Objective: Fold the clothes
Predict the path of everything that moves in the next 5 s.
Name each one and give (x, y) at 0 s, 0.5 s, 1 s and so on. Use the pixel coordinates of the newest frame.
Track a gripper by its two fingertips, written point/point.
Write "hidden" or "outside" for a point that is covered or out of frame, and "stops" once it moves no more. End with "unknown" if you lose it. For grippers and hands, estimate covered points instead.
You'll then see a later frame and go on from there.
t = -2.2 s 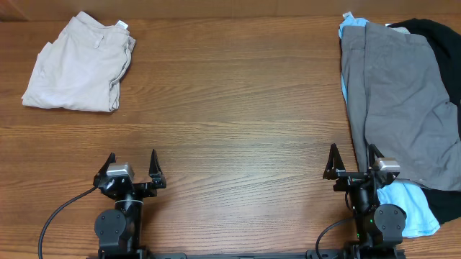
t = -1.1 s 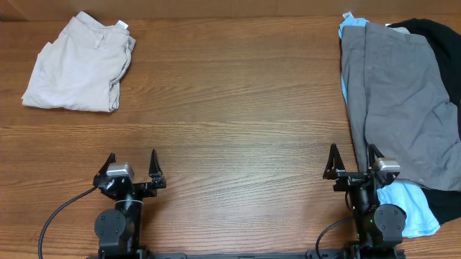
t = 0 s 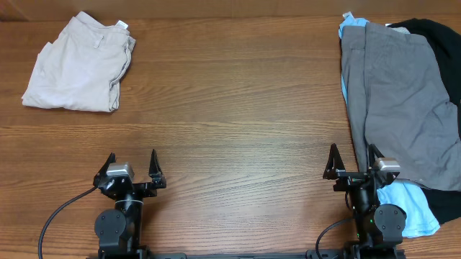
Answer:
robot's left gripper: (115, 154)/(153, 151) (115, 154)/(153, 151) (114, 155)/(152, 151) (103, 144)/(147, 143) (113, 121)/(155, 120) (125, 99)/(163, 95) (145, 101)/(175, 99) (147, 99)/(176, 100) (149, 94)/(178, 96) stops
robot's right gripper: (333, 145)/(370, 146) (333, 145)/(370, 146) (334, 144)/(371, 144) (338, 144)/(378, 139) (338, 136)/(378, 131) (329, 106)/(367, 110) (322, 71)/(355, 80) (362, 82)/(388, 94) (363, 89)/(383, 98) (364, 97)/(375, 102) (378, 89)/(378, 89)

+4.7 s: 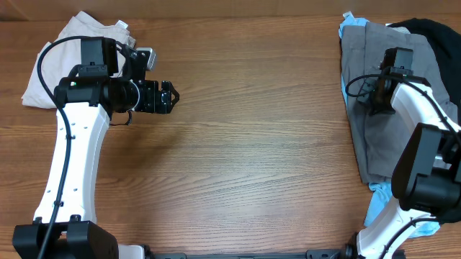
grey shorts: (401, 106) (400, 106) (398, 106) (382, 106) (346, 104) (309, 117) (282, 127) stops
robot's left gripper: (148, 94)/(178, 96) (149, 95)/(176, 96) (150, 95)/(175, 96) (141, 79)/(168, 81) (129, 80)/(158, 80) (118, 80)/(149, 78) (118, 78)/(149, 77) (167, 87)/(190, 93) (176, 98)/(194, 106) (170, 93)/(189, 102) (174, 92)/(186, 98)
robot's right gripper: (365, 98)/(375, 102) (378, 89)/(379, 89) (376, 85)/(376, 85) (333, 75)/(333, 75) (266, 82)/(266, 82) (205, 119)/(205, 119) (207, 119)/(236, 115) (283, 81)/(314, 89) (285, 82)/(315, 88) (287, 79)/(315, 85) (288, 79)/(313, 84)

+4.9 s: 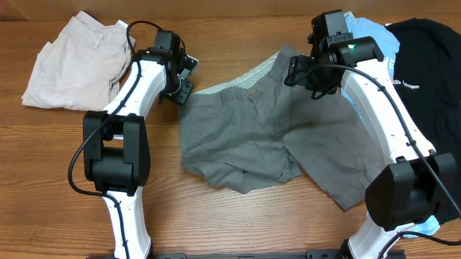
grey shorts: (282, 127) (282, 127) (282, 127) (255, 115) (227, 103) (205, 94) (208, 95) (222, 100) (230, 102) (232, 102) (236, 102)
robot's left gripper: (174, 92)/(186, 97) (175, 97)/(188, 103) (185, 103)/(185, 104) (172, 74)/(172, 74) (124, 26)/(160, 28) (144, 65)/(178, 64) (146, 65)/(180, 64) (146, 64)/(180, 63) (146, 60)/(180, 59) (133, 58)/(167, 57) (132, 58)/(167, 57)
robot's right gripper: (288, 79)/(313, 84) (288, 79)/(313, 84) (288, 79)/(313, 84) (288, 80)/(313, 85) (286, 79)/(315, 84) (269, 76)/(300, 72) (266, 96)/(274, 95) (305, 94)/(305, 94) (302, 75)/(323, 80) (253, 109)/(276, 110) (258, 120)/(280, 122)

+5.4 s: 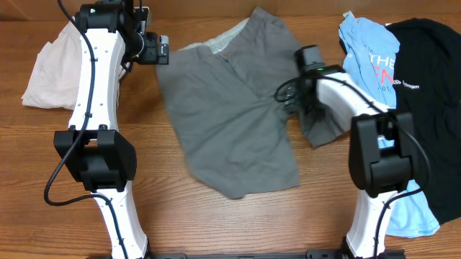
grey shorts: (252, 100) (264, 102) (264, 102) (264, 105) (263, 111) (224, 129) (212, 137) (203, 147) (203, 147) (203, 146) (214, 135)
robot's left gripper: (132, 60)/(167, 58) (137, 57)/(170, 57) (157, 66)/(185, 67) (172, 71)/(185, 71) (166, 92)/(166, 92) (125, 90)/(125, 90) (115, 118)/(116, 118) (92, 132)/(116, 127) (92, 89)/(126, 83) (108, 70)/(143, 68) (110, 67)/(145, 66)
robot's right gripper: (296, 97)/(319, 101) (298, 67)/(332, 73) (295, 67)/(330, 72) (295, 67)/(330, 73) (287, 75)/(320, 81) (266, 76)/(300, 81) (265, 78)/(298, 82) (263, 76)/(296, 81) (239, 114)/(269, 115) (249, 121)/(279, 122) (254, 95)/(284, 97)

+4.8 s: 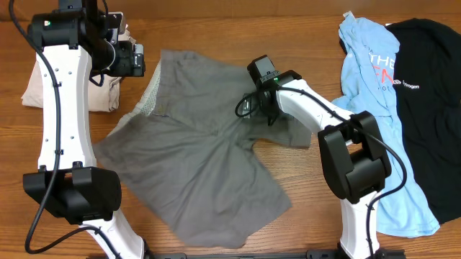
grey shorts: (203, 145) (226, 124) (235, 119) stops
robot's left gripper: (109, 69)/(145, 68) (110, 66)/(145, 64) (108, 58)/(144, 56) (90, 72)/(134, 65) (97, 76)/(140, 73) (138, 81)/(168, 81) (168, 100)/(189, 102) (177, 105)/(180, 105) (154, 108)/(175, 108) (168, 113)/(179, 114) (164, 109)/(164, 109)
robot's right gripper: (250, 111)/(281, 112) (272, 65)/(300, 73) (282, 43)/(314, 51) (295, 35)/(335, 46) (288, 76)/(332, 86) (297, 123)/(338, 136) (296, 119)/(336, 133) stops

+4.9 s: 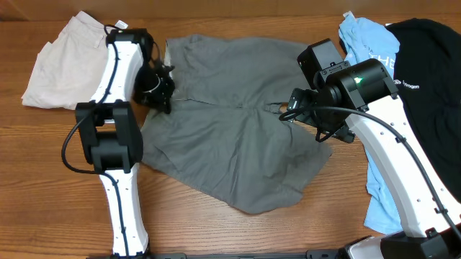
grey shorts: (234, 119) (220, 122) (213, 123) (213, 123) (213, 123) (213, 123) (213, 123) (213, 123) (216, 122) (221, 121) (229, 121)
robot's left gripper: (169, 111)/(169, 111) (148, 111)/(148, 111) (115, 121)/(143, 118) (94, 76)/(128, 71) (58, 62)/(103, 53) (83, 99)/(122, 90) (110, 106)/(146, 100) (111, 104)/(147, 98) (111, 104)/(147, 98) (110, 102)/(148, 96) (99, 101)/(137, 95)
robot's right gripper: (295, 116)/(335, 130) (294, 115)/(334, 129) (294, 115)/(334, 129) (299, 117)/(339, 136) (274, 165)/(313, 181) (257, 183)/(290, 198) (261, 181)/(293, 196) (281, 158)/(309, 176) (295, 153)/(313, 164) (320, 136)/(334, 145) (323, 106)/(354, 123)

